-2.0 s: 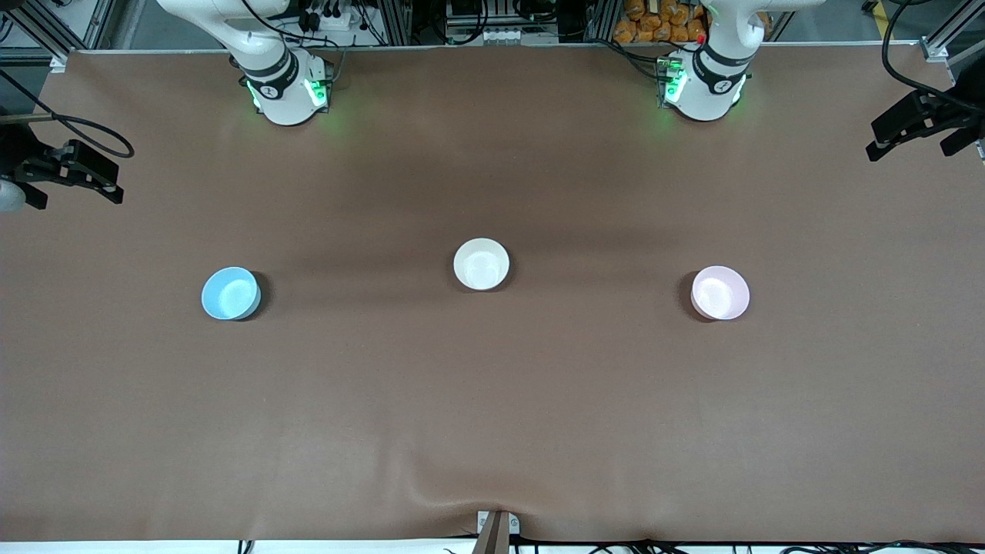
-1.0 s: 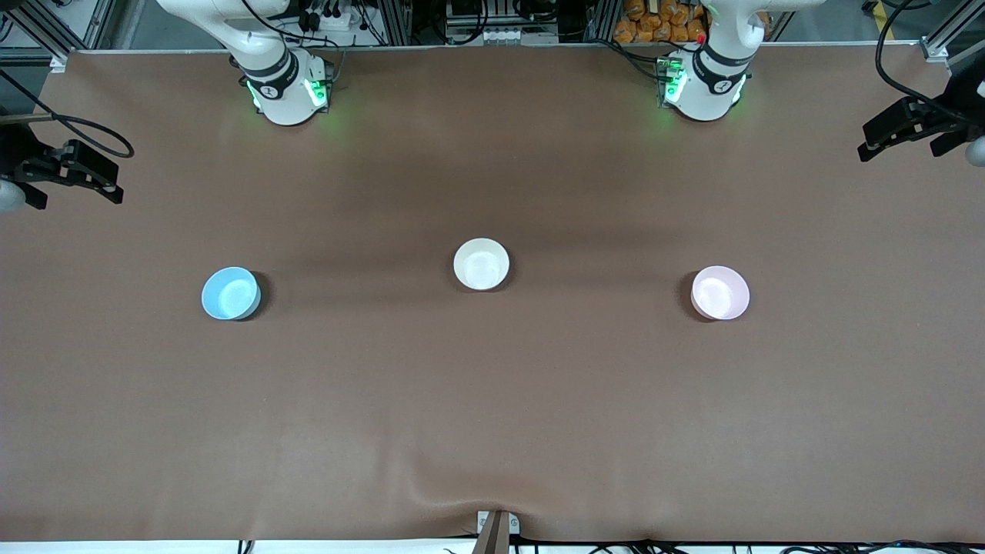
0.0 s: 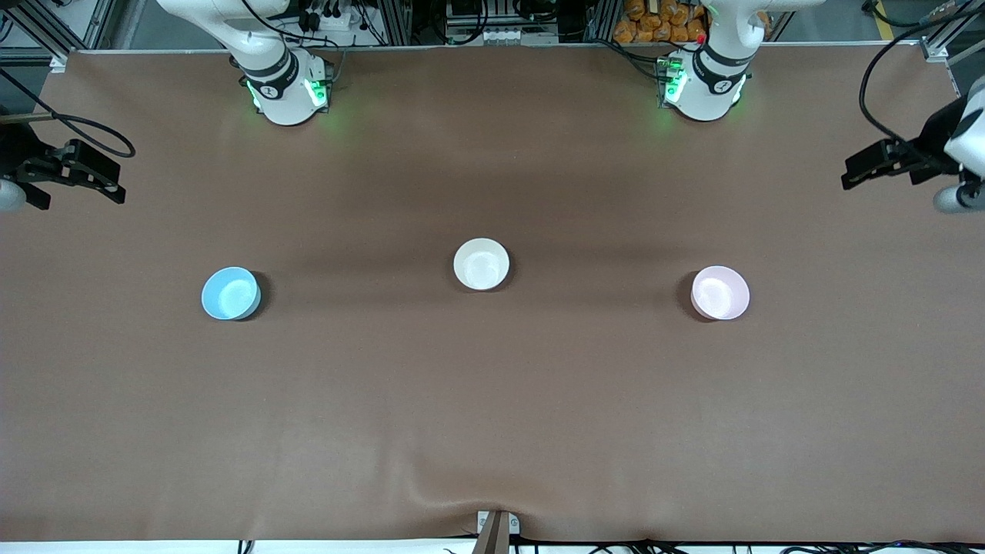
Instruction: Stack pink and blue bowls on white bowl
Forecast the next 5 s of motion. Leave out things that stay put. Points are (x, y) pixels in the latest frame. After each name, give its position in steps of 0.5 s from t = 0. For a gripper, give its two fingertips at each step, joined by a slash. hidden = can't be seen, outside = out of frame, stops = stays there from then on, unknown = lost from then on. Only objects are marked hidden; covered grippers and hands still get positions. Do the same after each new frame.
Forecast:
robot's left gripper: (846, 185)/(909, 179) (830, 224)/(887, 217) (810, 253)/(862, 247) (801, 272)/(849, 265) (792, 277)/(839, 270) (777, 296)/(820, 289) (753, 293)/(794, 288) (738, 293)/(769, 289) (737, 293)/(761, 290) (745, 293)/(751, 292) (759, 297)/(760, 297)

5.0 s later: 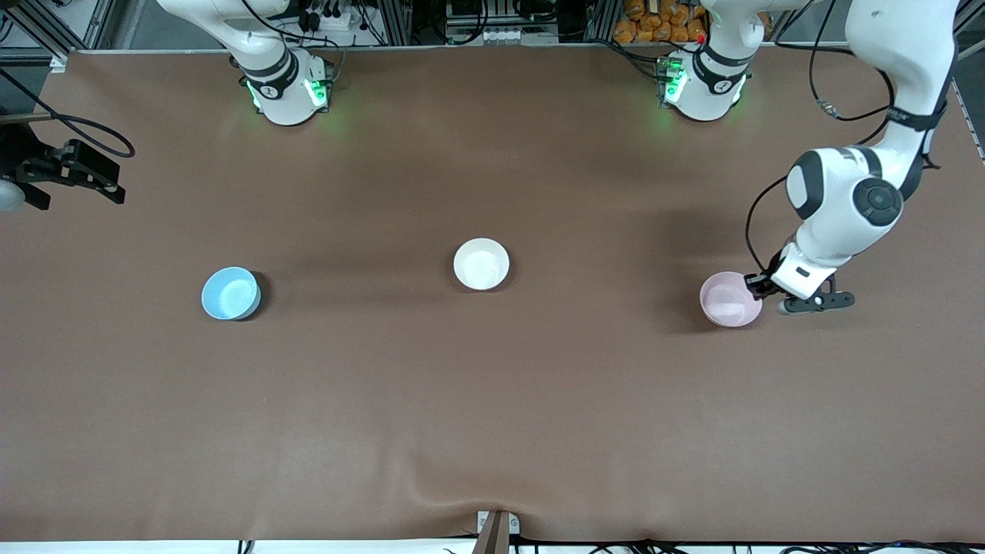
pink bowl: (731, 299) (727, 281) (643, 277) (552, 273) (501, 263) (480, 250) (480, 252) stops
robot's left gripper: (758, 297)/(759, 297) (757, 281)/(758, 281) (673, 273)/(674, 273) (581, 269)/(583, 269) (529, 259)/(530, 259) (503, 245)/(504, 245) (500, 247)/(501, 247) (502, 247)/(503, 247) (497, 264)/(518, 259) (573, 264)/(621, 251) (719, 229)/(775, 213)
robot's right gripper: (51, 203)/(120, 198) (50, 203)/(120, 198) (50, 203)/(119, 198) (50, 203)/(119, 198) (50, 203)/(119, 198) (50, 203)/(119, 198) (50, 204)/(119, 198) (52, 204)/(121, 198) (52, 204)/(121, 198) (41, 210)/(109, 207) (60, 251)/(117, 252)

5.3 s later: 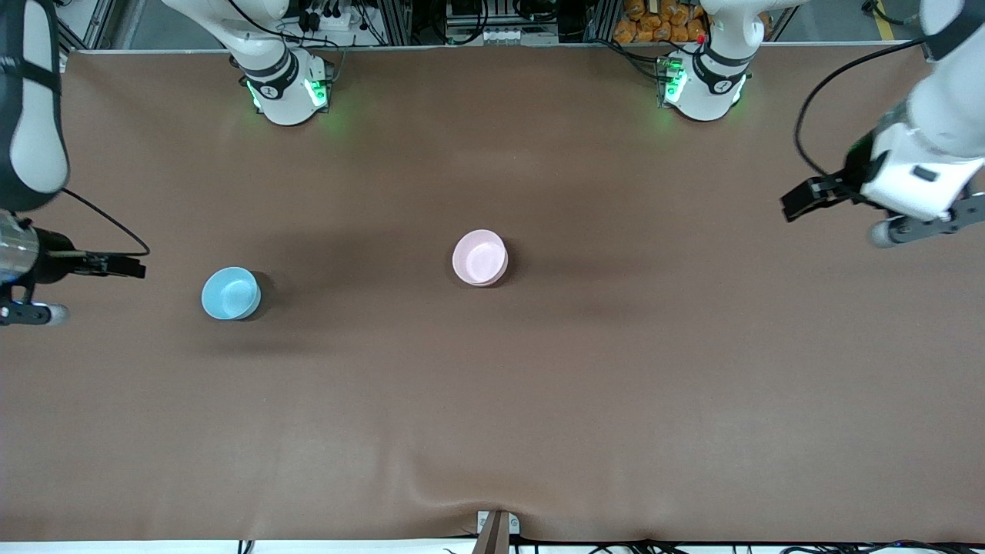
blue bowl: (231, 294) (231, 294) (231, 294) (231, 294) (231, 294) (272, 291) (330, 286) (388, 282) (440, 259) (467, 253) (480, 253)
robot's left gripper: (789, 216)/(848, 198) (841, 203)/(903, 186) (872, 192)/(936, 174) (874, 185)/(939, 170) (872, 170)/(936, 158) (872, 169)/(936, 157) (888, 167)/(950, 154) stops
robot's right gripper: (89, 269)/(140, 271) (145, 288)/(188, 290) (161, 294)/(192, 293) (185, 295)/(206, 295) (196, 296)/(206, 295) (205, 293)/(206, 293) (258, 292)/(258, 292) (361, 273)/(362, 274) (418, 248)/(419, 248) (443, 246)/(444, 246) (454, 245)/(454, 245)

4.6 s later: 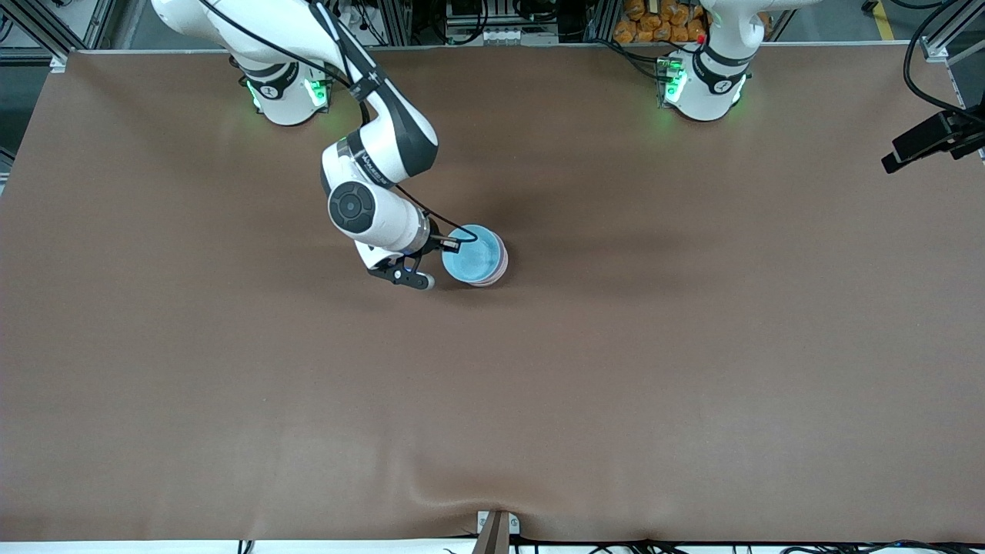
robot's right gripper: (445, 246)/(446, 246) (456, 245)/(457, 246) (457, 250)/(458, 250) (446, 252)/(467, 259) (359, 254)/(405, 269) (215, 255)/(264, 269) (88, 222)/(147, 233) (104, 219)/(160, 229) (72, 207)/(136, 214) (64, 209)/(130, 216) (63, 209)/(129, 215)

